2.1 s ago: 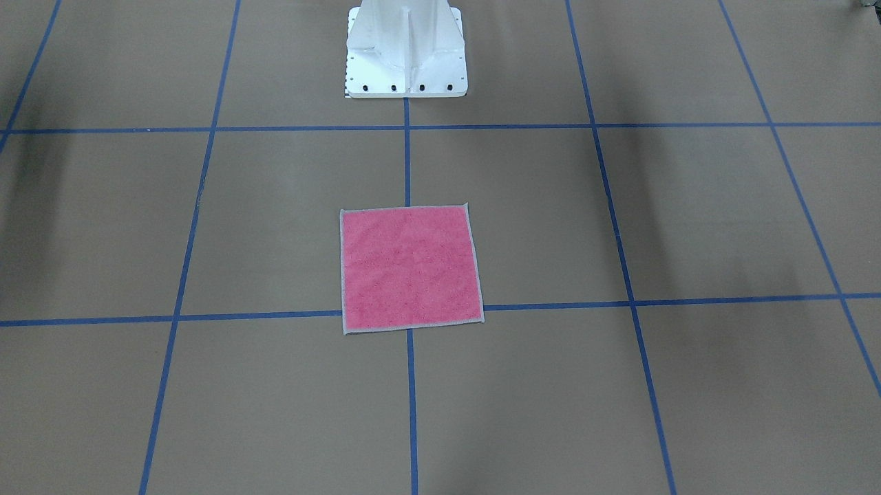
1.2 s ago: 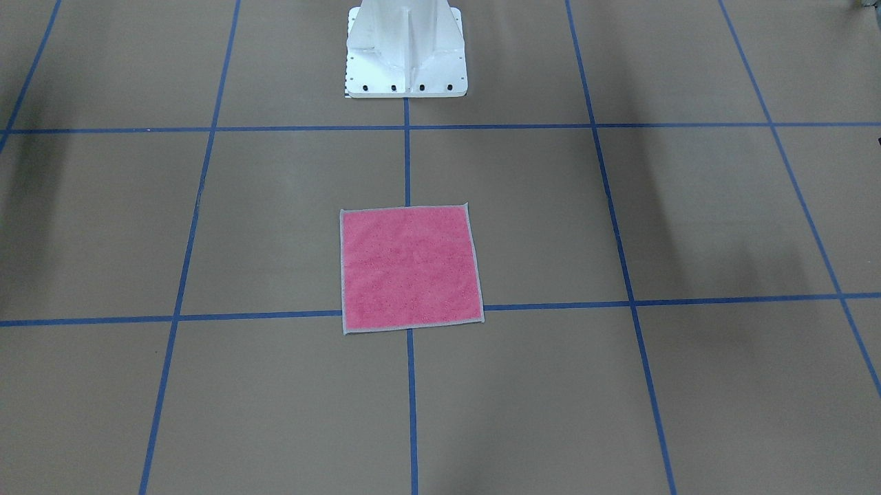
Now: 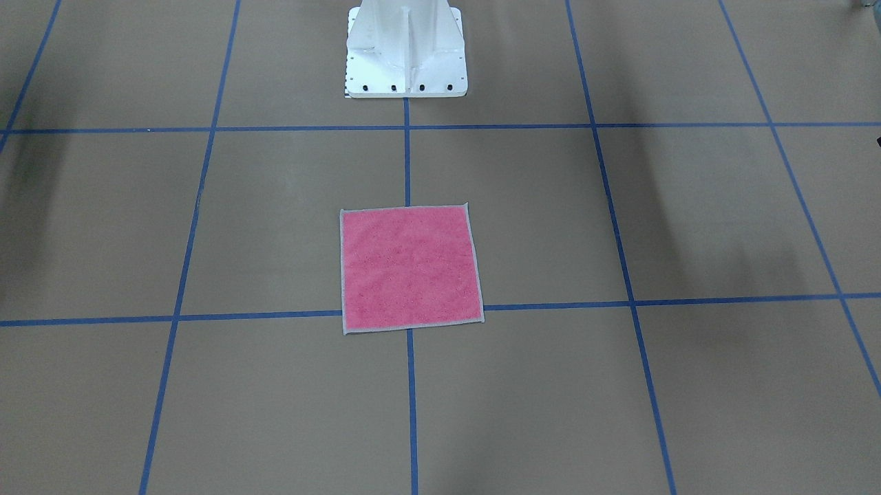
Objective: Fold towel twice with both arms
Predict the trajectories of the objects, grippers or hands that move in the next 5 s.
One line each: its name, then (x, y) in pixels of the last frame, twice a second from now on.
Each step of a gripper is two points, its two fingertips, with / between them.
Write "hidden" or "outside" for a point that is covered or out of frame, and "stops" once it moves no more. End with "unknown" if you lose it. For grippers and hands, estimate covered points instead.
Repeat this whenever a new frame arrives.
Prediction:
robot's left gripper: outside/(878, 146) outside/(878, 147) outside/(878, 148) outside/(877, 150) outside/(871, 149) outside/(860, 157) (832, 182)/(788, 180) (678, 201)/(635, 206) (607, 197)/(566, 209) (574, 196)/(535, 211) (572, 196)/(532, 211)
robot's right gripper: outside outside outside outside outside outside (40, 207)/outside (182, 223)/(141, 215) (309, 208)/(275, 192) (348, 211)/(321, 193) (355, 221)/(331, 202)

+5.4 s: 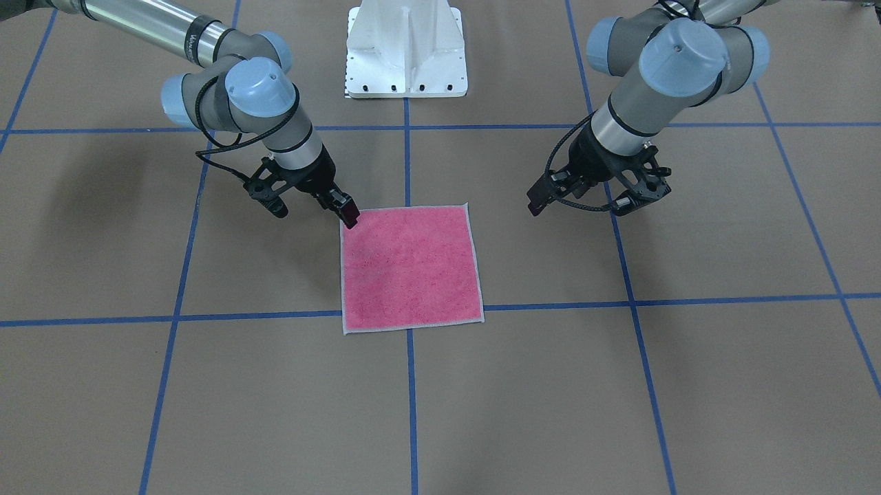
pink and grey towel: (410, 268) (410, 268) (410, 268) (410, 268) (409, 267) (408, 266) (404, 260) (399, 254) stops
robot's left gripper: (572, 196)/(533, 211) (572, 197)/(533, 212) (573, 198)/(533, 213) (573, 198)/(534, 214) (572, 198)/(533, 213) (563, 197)/(525, 213) (523, 193)/(484, 209) (498, 184)/(462, 198) (478, 188)/(446, 199) (473, 192)/(447, 202) (468, 193)/(448, 201)
robot's right gripper: (354, 223)/(332, 205) (353, 221)/(336, 208) (353, 220)/(338, 209) (352, 219)/(341, 210) (346, 214)/(346, 214) (345, 209)/(345, 209) (340, 201)/(340, 201) (337, 194)/(337, 194) stops

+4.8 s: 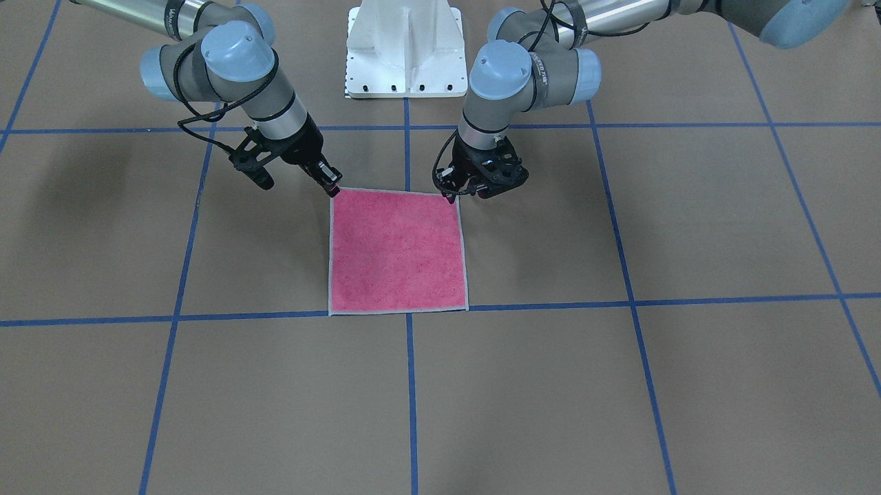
pink and grey towel: (396, 252) (396, 252) (396, 252) (396, 252) (396, 251) (391, 246) (390, 250) (391, 267) (392, 276) stops
robot's left gripper: (469, 193)/(448, 201) (467, 193)/(449, 200) (466, 195)/(448, 201) (460, 197)/(449, 202) (451, 196)/(451, 196) (445, 190)/(445, 190) (448, 202)/(448, 202) (451, 236)/(451, 236) (457, 265)/(457, 265) (462, 281)/(462, 281) (464, 283)/(464, 283)
robot's right gripper: (337, 192)/(337, 192) (337, 192)/(337, 192) (337, 192)/(337, 192) (337, 192)/(337, 192) (336, 191)/(336, 191) (331, 185)/(331, 185) (328, 192)/(328, 192) (326, 231)/(326, 230) (332, 268)/(332, 268) (334, 281)/(334, 281) (334, 287)/(330, 283)

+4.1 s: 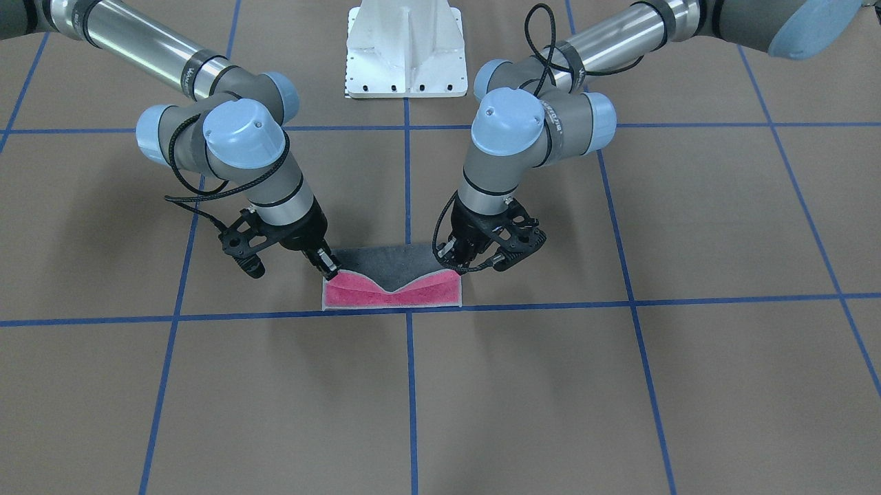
robot's left gripper: (458, 271)/(458, 271) (463, 282)/(463, 282) (465, 283)/(463, 284) (485, 275)/(451, 296) (489, 276)/(451, 299) (490, 276)/(452, 299) (489, 276)/(451, 299) (490, 276)/(451, 299) (490, 276)/(452, 299) (491, 276)/(453, 300) (485, 267)/(445, 289)
robot's right gripper: (333, 273)/(333, 273) (334, 282)/(334, 282) (337, 292)/(327, 281) (344, 301)/(317, 269) (344, 279)/(318, 249) (348, 265)/(324, 239) (346, 263)/(325, 240) (340, 267)/(323, 246) (333, 265)/(326, 256) (331, 260)/(331, 259) (328, 238)/(327, 237)

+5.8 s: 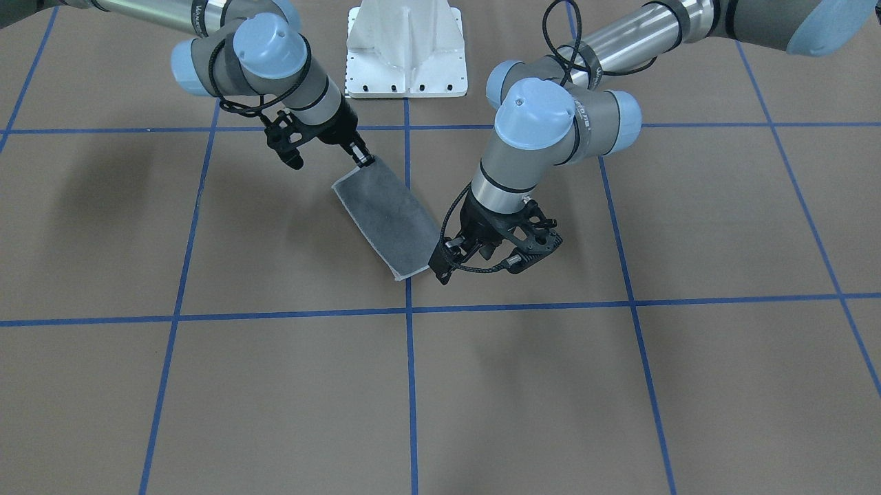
pink and grey towel: (388, 217) (397, 195) stops
robot's left gripper: (482, 258)/(442, 280) (482, 258)/(442, 280) (481, 257)/(441, 279) (479, 247)/(439, 267) (482, 227)/(442, 243) (474, 216)/(434, 228) (460, 209)/(424, 216) (459, 220)/(429, 224) (456, 230)/(432, 233) (451, 236)/(433, 239) (446, 238)/(432, 240)
robot's right gripper: (373, 160)/(372, 159) (391, 133)/(390, 132) (401, 141)/(383, 117) (361, 192)/(336, 164) (303, 233)/(273, 208) (265, 248)/(230, 227) (246, 252)/(211, 232) (241, 254)/(205, 234) stops

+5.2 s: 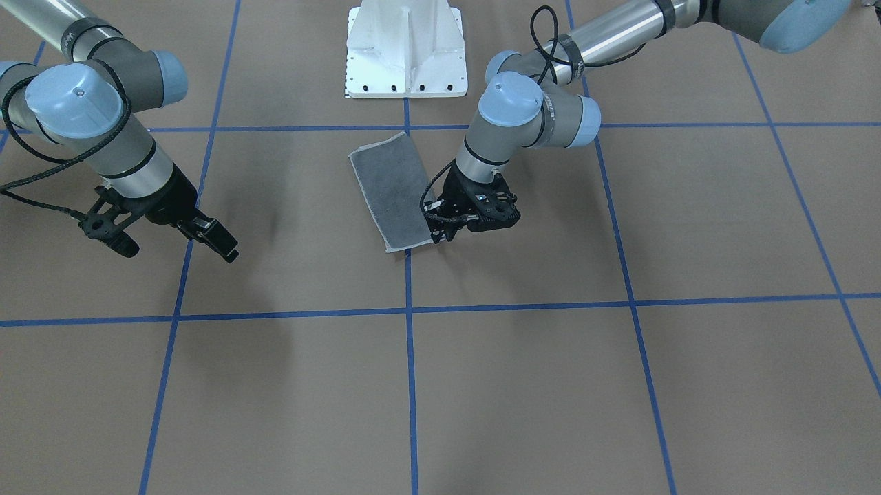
pink and grey towel: (398, 193) (398, 197) (398, 204) (398, 229) (399, 237) (401, 245) stops
robot's left gripper: (445, 239)/(432, 241) (440, 241)/(439, 241) (427, 256)/(427, 256) (417, 287)/(417, 287) (425, 308)/(417, 309) (453, 265)/(414, 269) (491, 198)/(452, 206) (481, 176)/(446, 188) (456, 175)/(424, 185) (452, 180)/(423, 187) (441, 188)/(416, 194)
robot's right gripper: (237, 255)/(202, 235) (236, 255)/(201, 234) (234, 256)/(198, 235) (232, 257)/(196, 235) (233, 257)/(198, 236) (233, 257)/(198, 236) (222, 260)/(187, 238) (208, 259)/(172, 238) stops

